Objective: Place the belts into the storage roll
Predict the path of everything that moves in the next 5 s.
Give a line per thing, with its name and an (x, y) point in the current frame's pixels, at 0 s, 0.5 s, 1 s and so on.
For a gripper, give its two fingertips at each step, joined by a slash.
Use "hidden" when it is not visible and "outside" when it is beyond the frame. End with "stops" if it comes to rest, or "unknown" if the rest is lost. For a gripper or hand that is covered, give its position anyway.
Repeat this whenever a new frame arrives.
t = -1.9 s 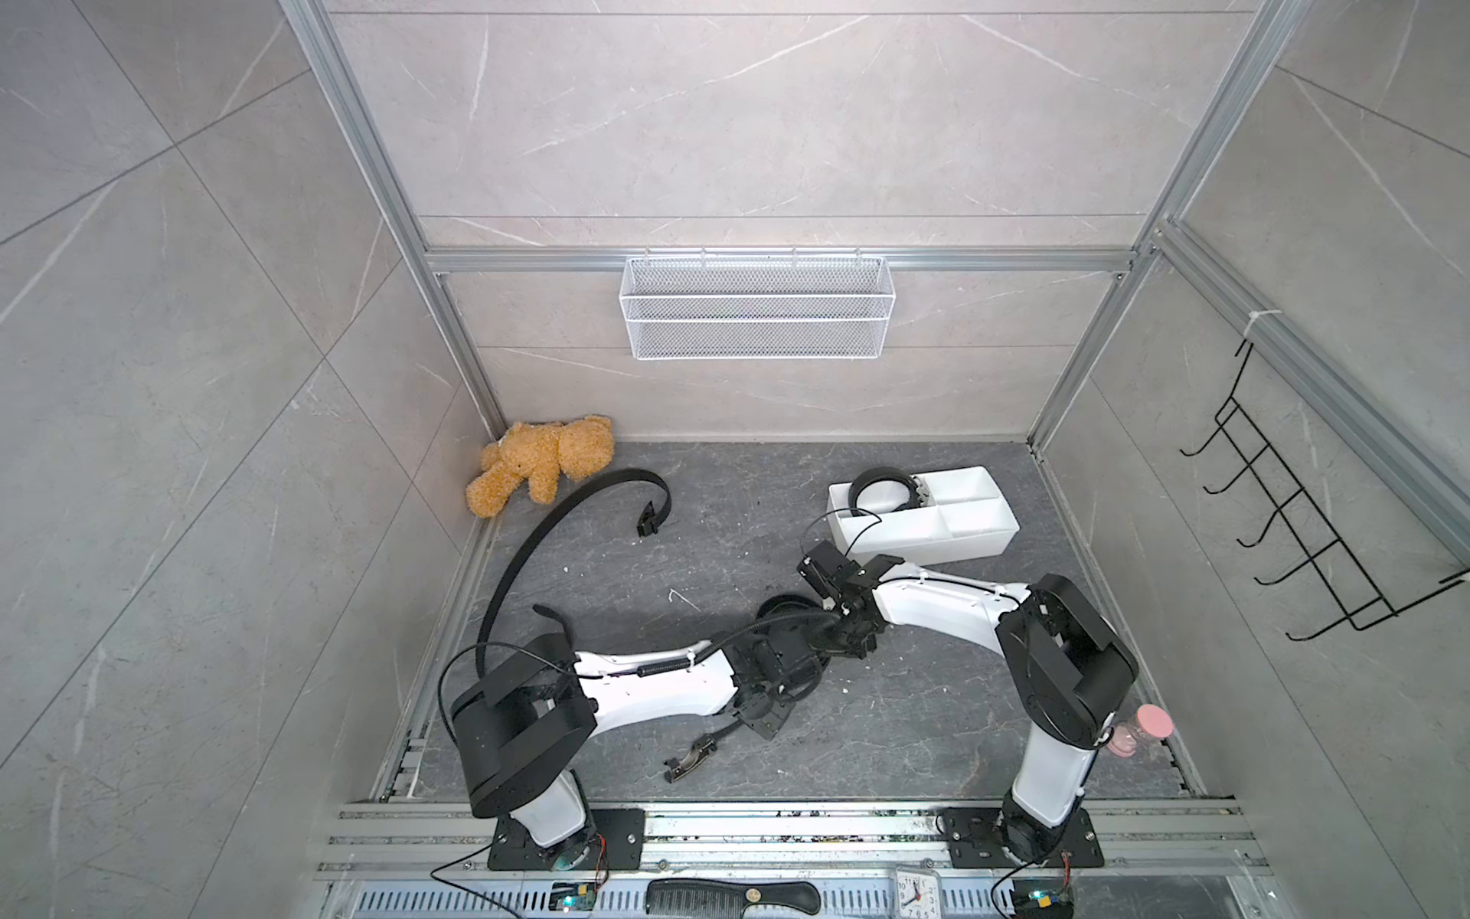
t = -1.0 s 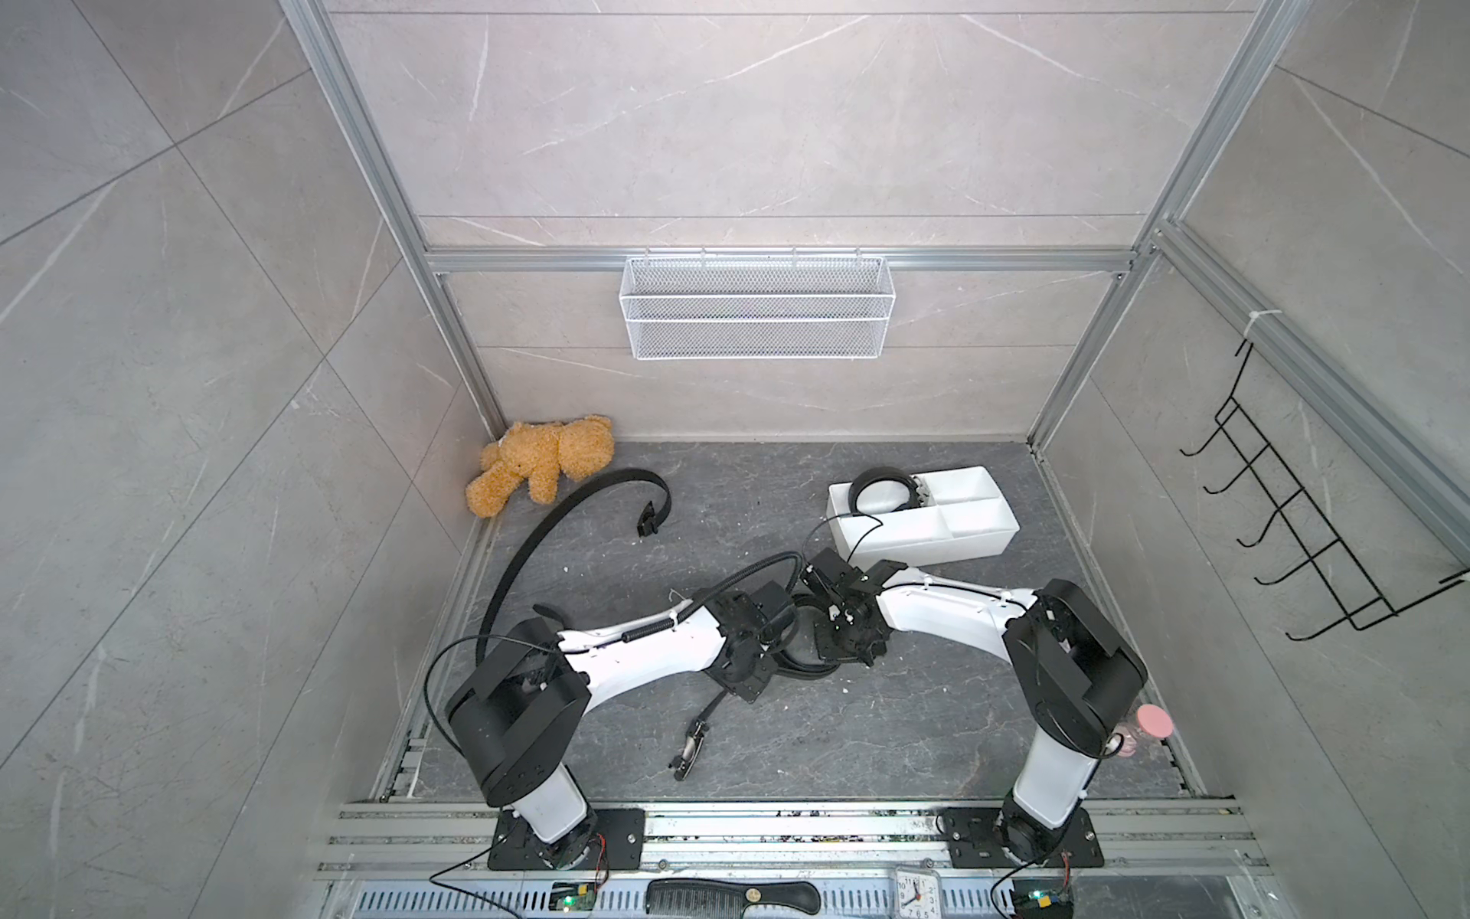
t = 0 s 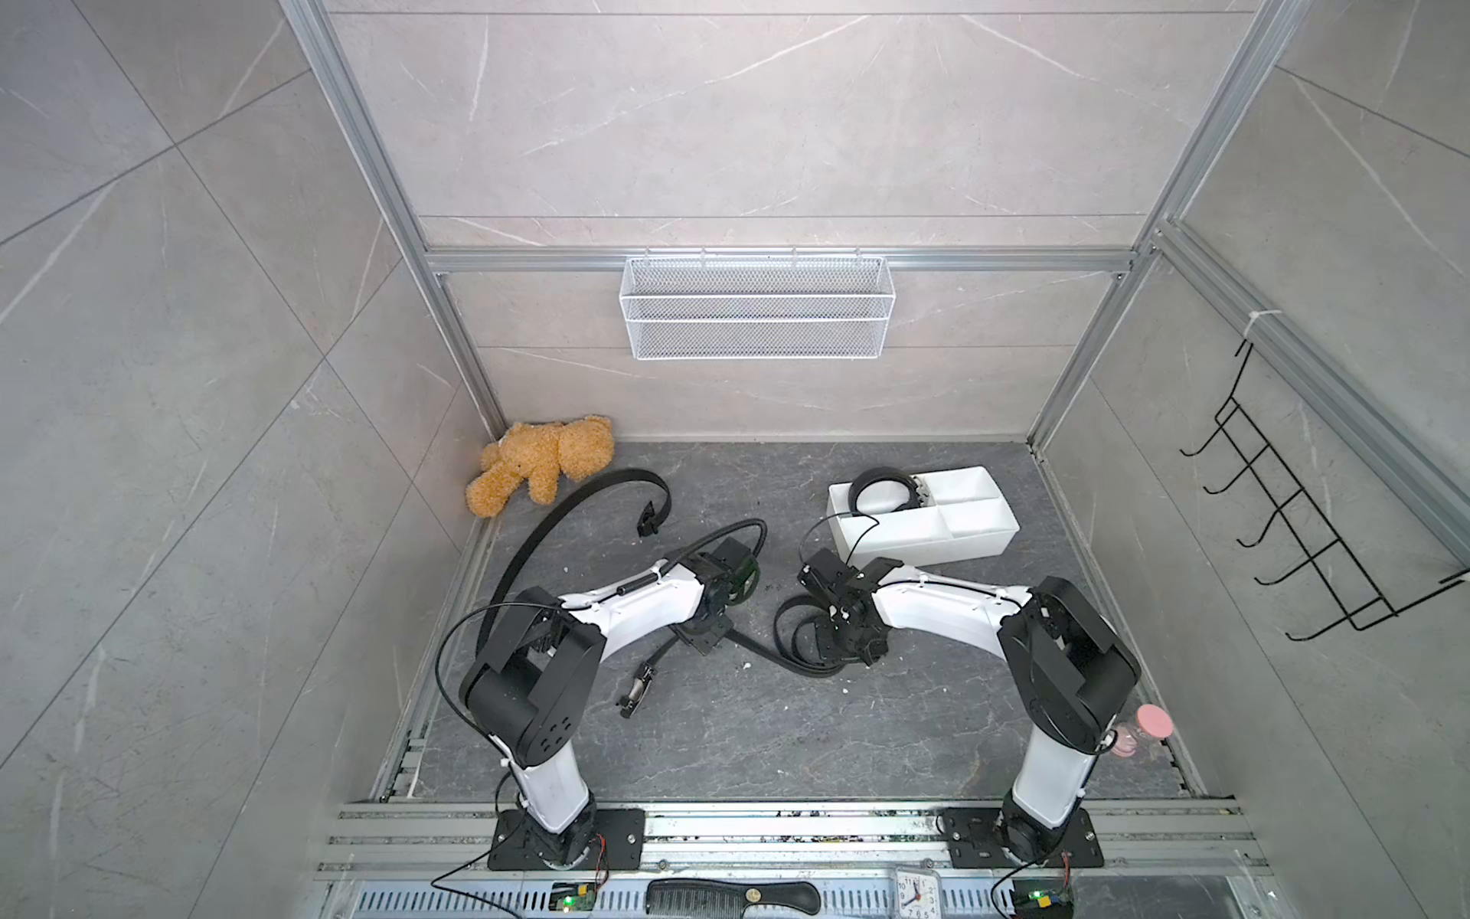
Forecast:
black belt with metal buckle: (772, 646) (764, 646) (762, 649) (781, 656) (793, 661) (795, 662) (797, 669) (781, 673) (785, 669) (793, 675) (776, 684)
robot's left gripper: (688, 628)/(689, 629) (669, 621)/(670, 621) (655, 603)/(656, 603) (707, 594)/(708, 595) (744, 587)/(745, 588) (736, 589)/(736, 590) (734, 562)/(765, 601) (678, 621)/(717, 627) (706, 656)/(743, 643) (751, 614)/(783, 605) (763, 617)/(790, 612)
robot's right gripper: (834, 661)/(856, 659) (834, 663)/(857, 660) (845, 678)/(872, 671) (849, 690)/(857, 686) (850, 689)/(855, 686) (849, 689)/(854, 686) (848, 695)/(852, 692) (846, 697)/(851, 693) (844, 704)/(848, 701) (843, 704)/(847, 701) (817, 716)/(821, 712)

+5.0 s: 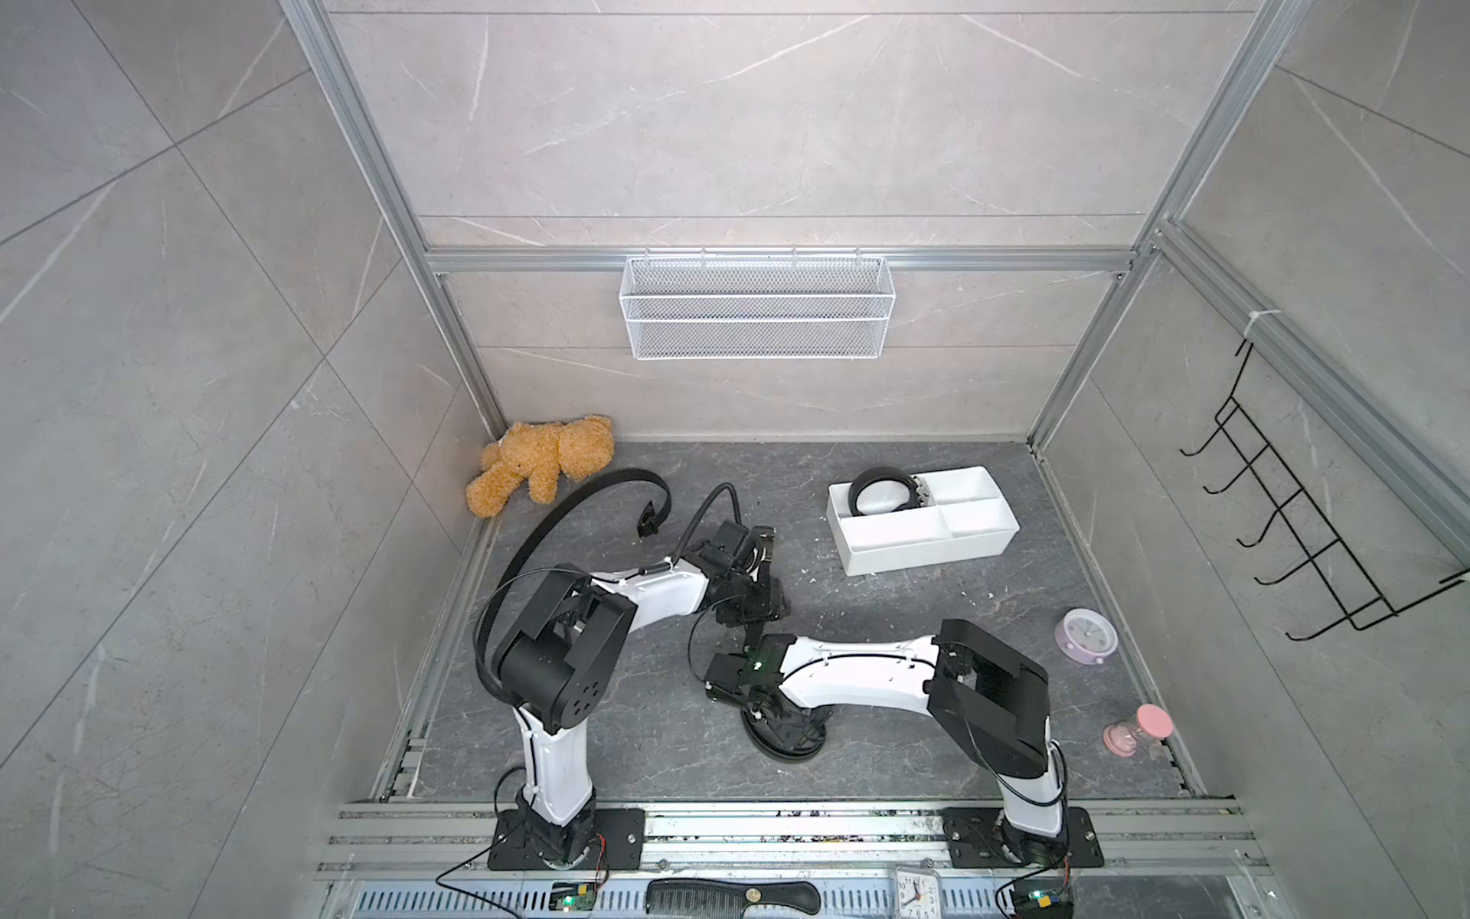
black belt with metal buckle: (774, 685) (772, 687) (772, 687) (769, 688) (763, 691) (757, 695) (751, 696) (749, 694) (746, 691) (737, 681) (735, 674)
robot's left gripper: (764, 616)/(791, 612) (778, 606)/(815, 607) (665, 555)/(710, 542) (671, 702)/(705, 683) (693, 715)/(726, 703) (697, 705)/(721, 693) (678, 740)/(702, 718) (690, 722)/(707, 705) (696, 717)/(699, 715) (685, 709)/(690, 706) (690, 703)/(695, 701)
robot's right gripper: (812, 716)/(816, 712) (793, 713)/(797, 709) (793, 713)/(797, 709) (792, 714)/(796, 709) (777, 715)/(782, 711) (777, 718)/(781, 714) (767, 722)/(773, 718) (763, 721)/(768, 718) (757, 720)/(765, 715) (762, 711)/(797, 695) (718, 586)/(768, 568)

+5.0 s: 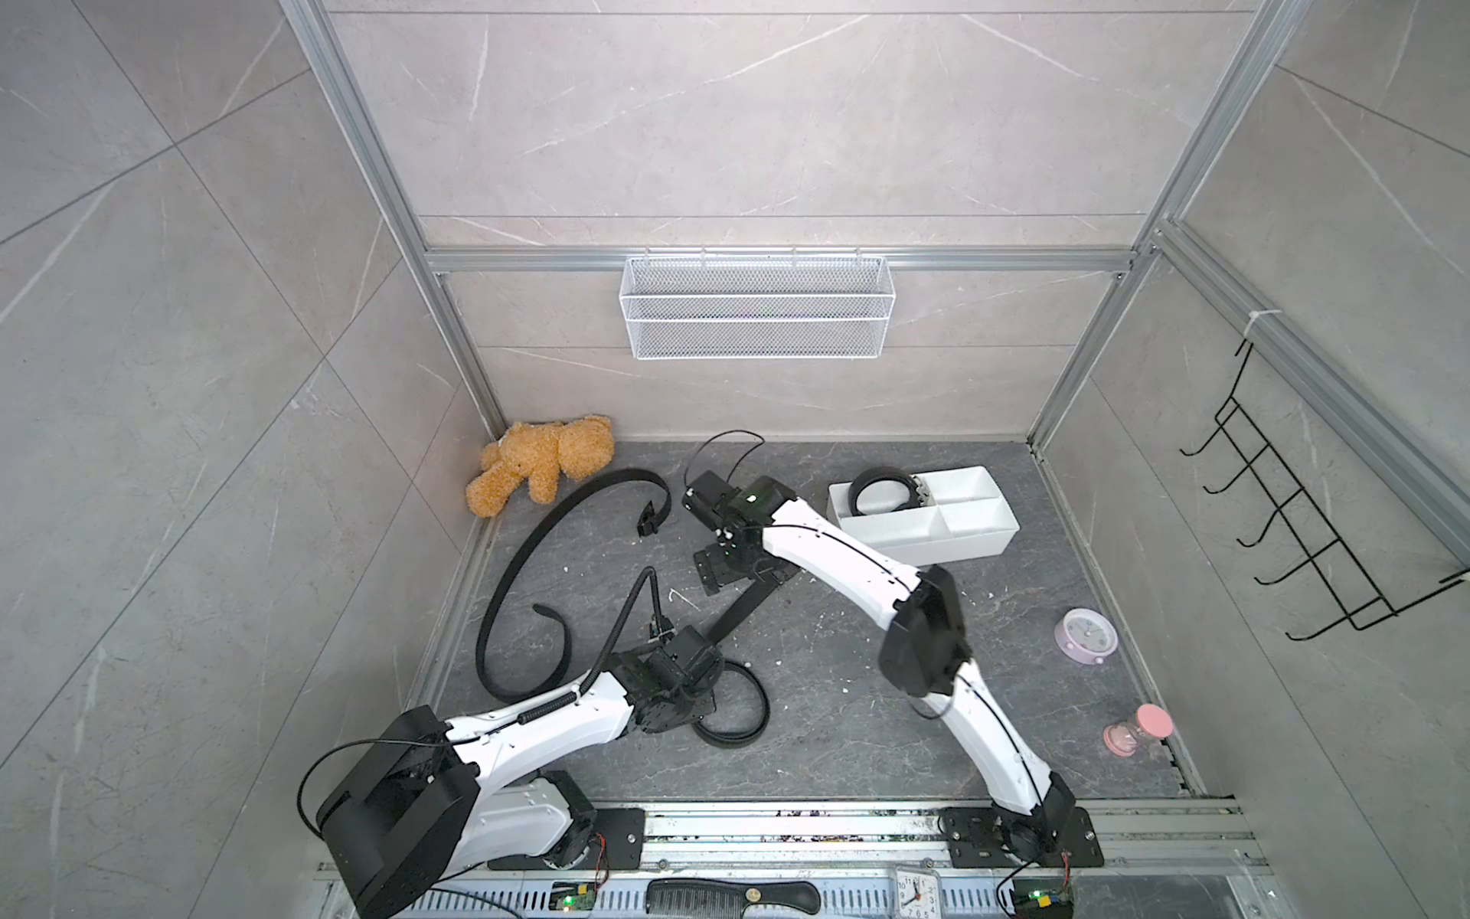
robot's right gripper: (714, 584)/(764, 566) (737, 616)/(780, 587) (812, 667)/(851, 637) (796, 700)/(841, 681) (790, 707)/(831, 697) (760, 733)/(791, 728) (754, 732)/(784, 731) (783, 725)/(813, 726) (771, 705)/(809, 707) (749, 709)/(790, 718) (753, 704)/(768, 709)

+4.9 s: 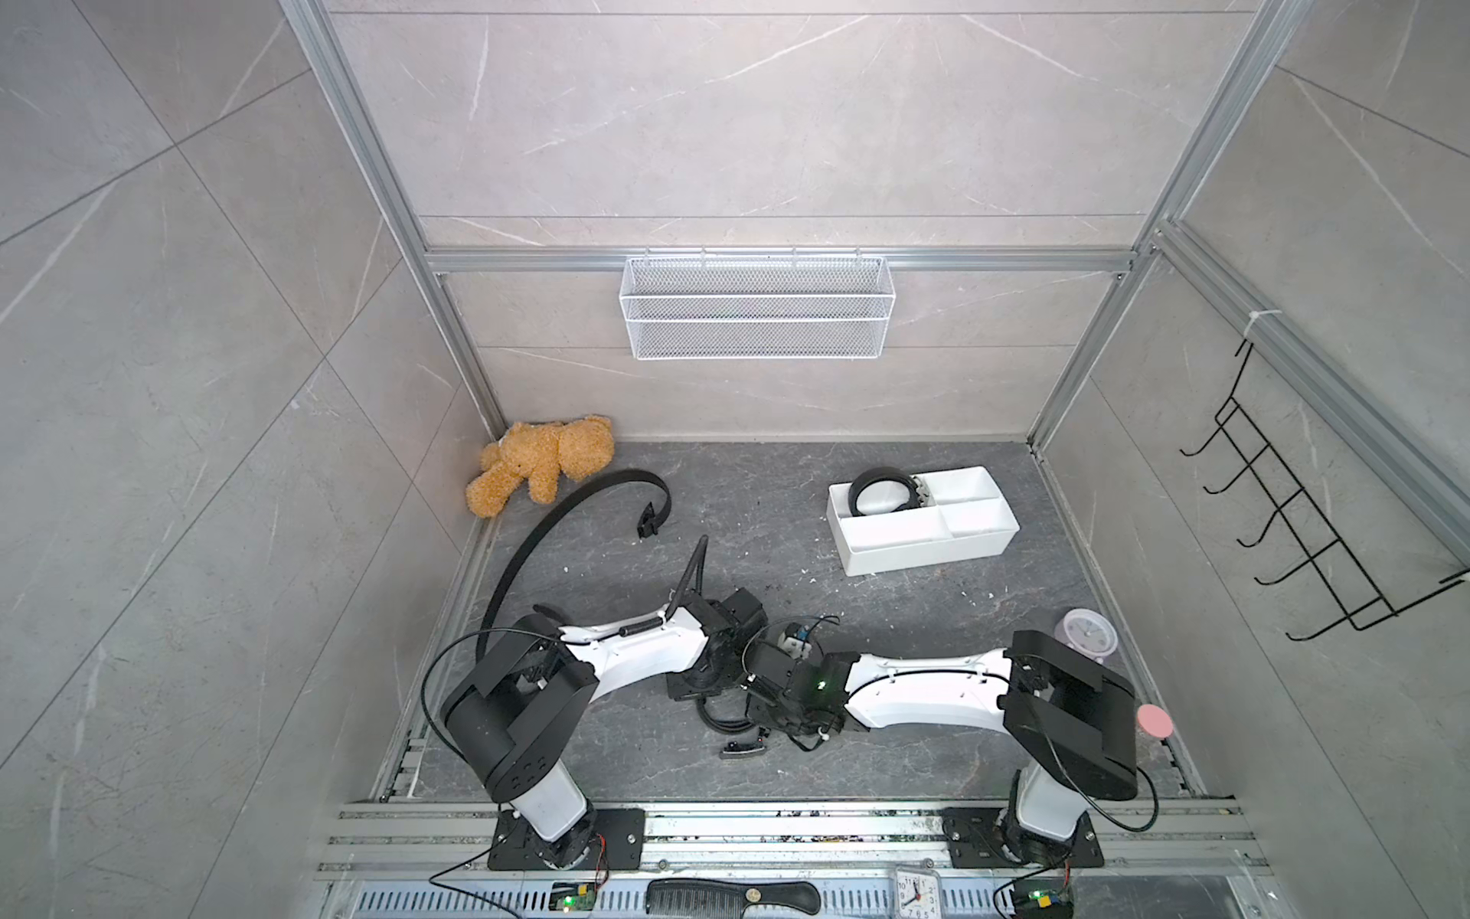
black belt with metal buckle: (735, 698) (744, 701) (782, 690) (790, 679) (788, 675) (797, 675) (799, 671) (798, 674) (797, 677) (796, 674) (812, 628)
robot's left gripper: (698, 695)/(704, 694) (710, 693)/(720, 690) (711, 670)/(752, 652) (722, 669)/(768, 661) (755, 649)/(781, 647) (765, 657)/(770, 658) (762, 661)/(767, 661) (763, 661)/(768, 661) (763, 661)/(768, 662) (744, 675)/(767, 677) (731, 610)/(771, 610)
robot's right gripper: (752, 703)/(772, 710) (768, 706)/(775, 708) (818, 694)/(825, 694) (817, 668)/(823, 666) (810, 665)/(816, 662) (807, 660)/(824, 651) (817, 669)/(856, 651) (817, 678)/(855, 663) (821, 675)/(839, 669) (820, 671)/(834, 666) (837, 621)/(853, 617)

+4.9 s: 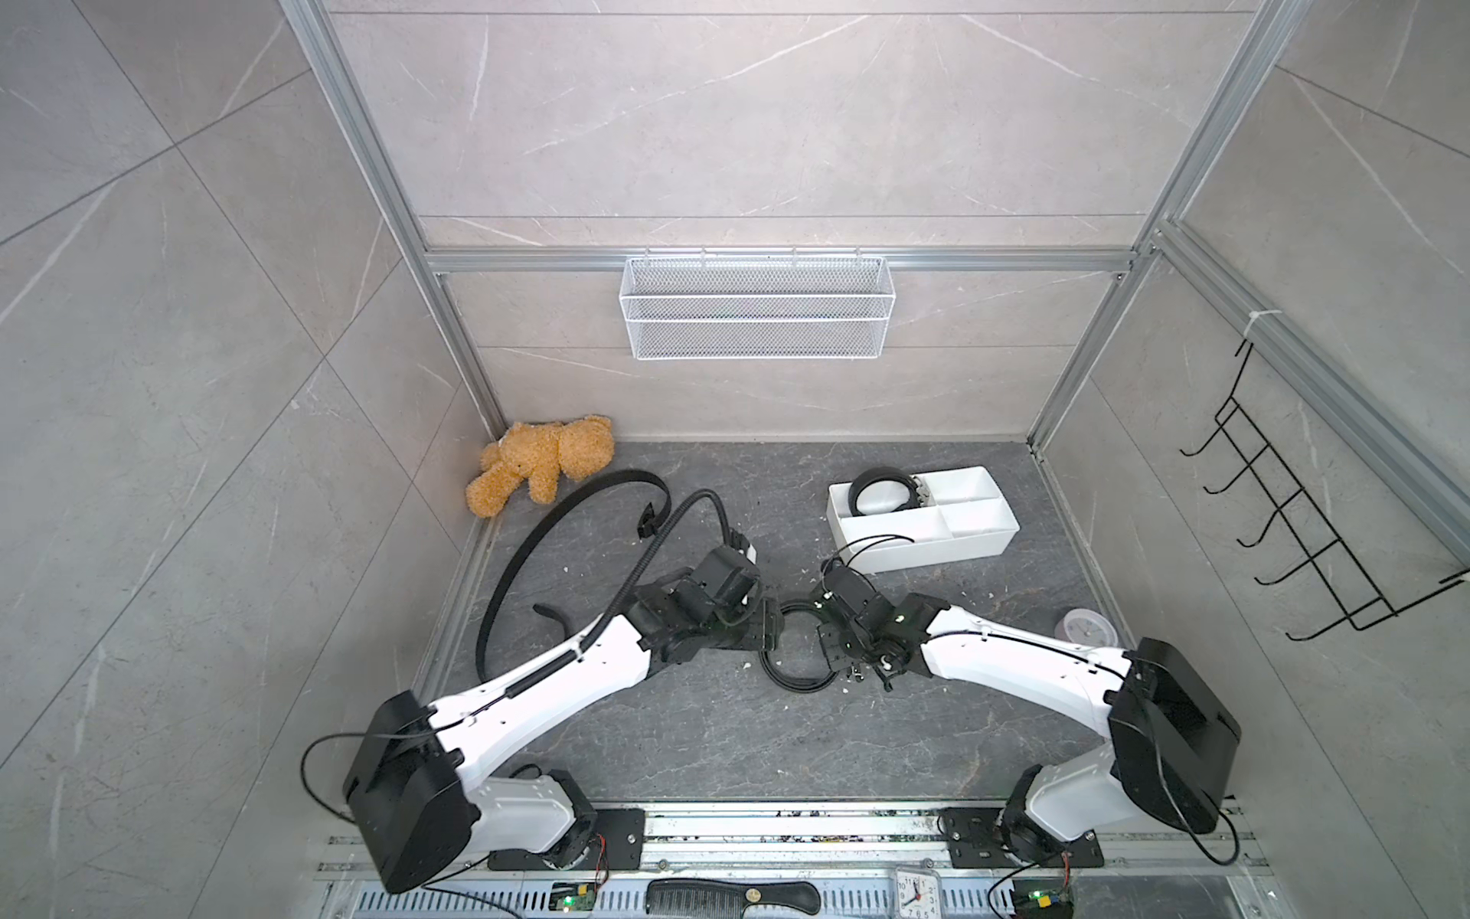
black belt with metal buckle: (802, 648) (853, 546) (878, 506) (888, 500) (880, 505) (877, 509) (879, 516) (885, 529) stops
robot's left gripper: (742, 621)/(781, 622) (692, 615)/(732, 610) (686, 633)/(725, 628) (688, 635)/(727, 629) (691, 634)/(729, 629) (691, 630)/(729, 625) (687, 630)/(725, 624) (686, 629)/(724, 623) (681, 630)/(723, 624) (621, 584)/(668, 566) (561, 586)/(604, 561)
robot's right gripper: (831, 637)/(846, 633) (880, 536)/(896, 534) (912, 493)/(927, 495) (914, 502)/(927, 505) (906, 506)/(919, 509) (903, 512)/(917, 513) (904, 514)/(918, 516) (899, 517)/(930, 522) (912, 501)/(955, 512) (881, 549)/(927, 557) (836, 605)/(883, 606)

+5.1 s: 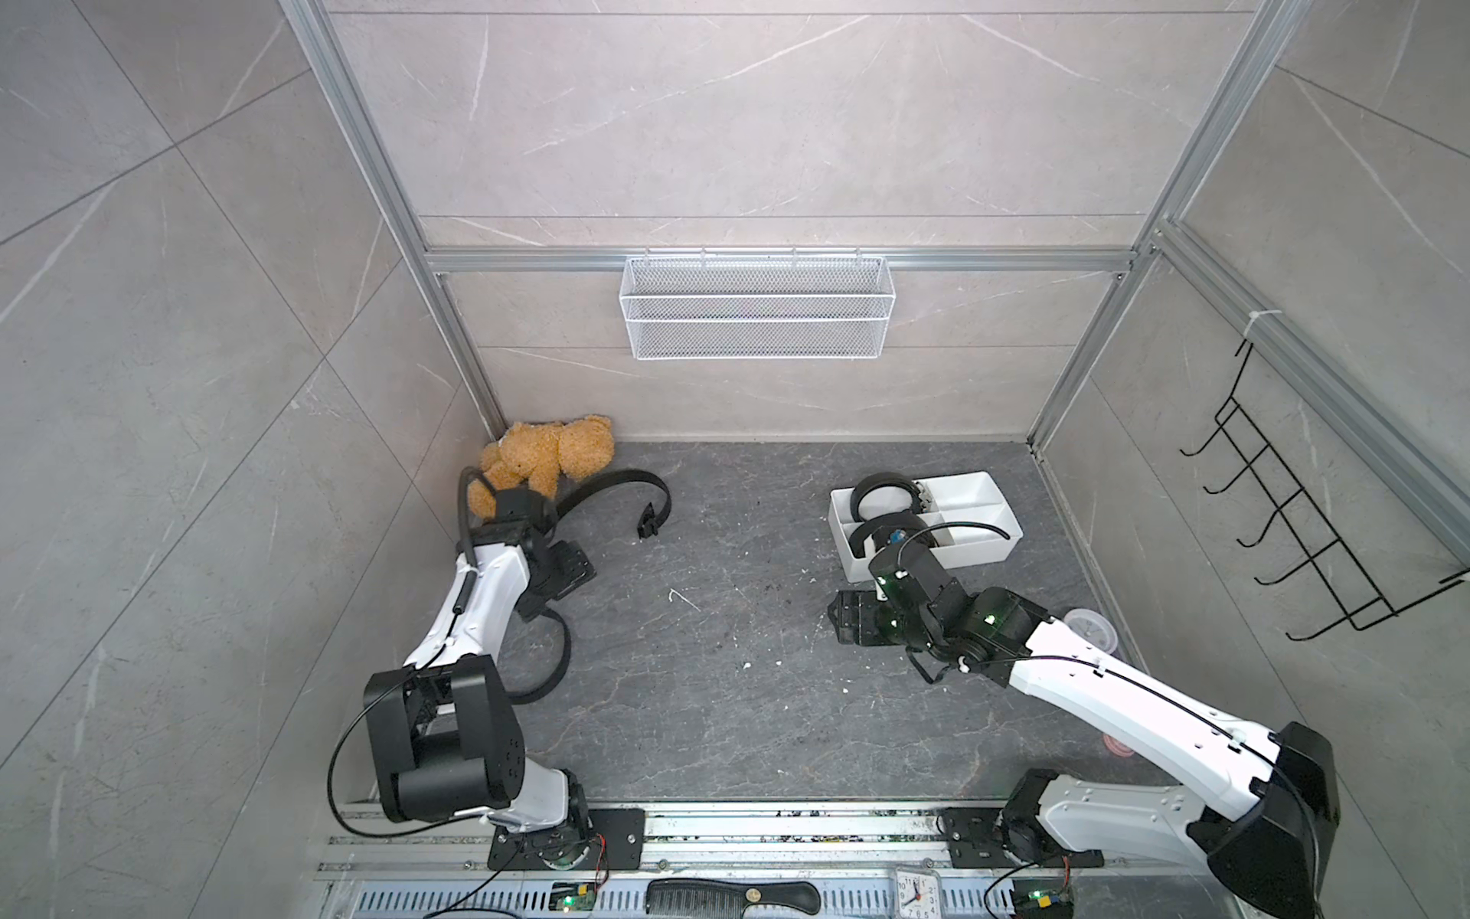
long black belt: (549, 570) (556, 571) (567, 581) (590, 595) (599, 614) (605, 622) (618, 626) (657, 621) stops
robot's left gripper: (547, 603)/(587, 575) (567, 669)/(595, 642) (589, 659)/(589, 659) (665, 674)/(667, 673) (662, 711)/(663, 710) (682, 731)/(683, 731) (704, 742)/(706, 741) (802, 691)/(803, 691) (721, 614)/(770, 596) (550, 573)/(590, 548) (578, 554)/(591, 549)
robot's right gripper: (831, 611)/(878, 610) (796, 599)/(843, 595) (754, 566)/(800, 562) (705, 546)/(749, 541) (652, 505)/(699, 501) (657, 528)/(703, 524) (638, 538)/(685, 530) (740, 507)/(790, 502) (807, 513)/(859, 511) (792, 579)/(843, 572) (806, 593)/(858, 588)

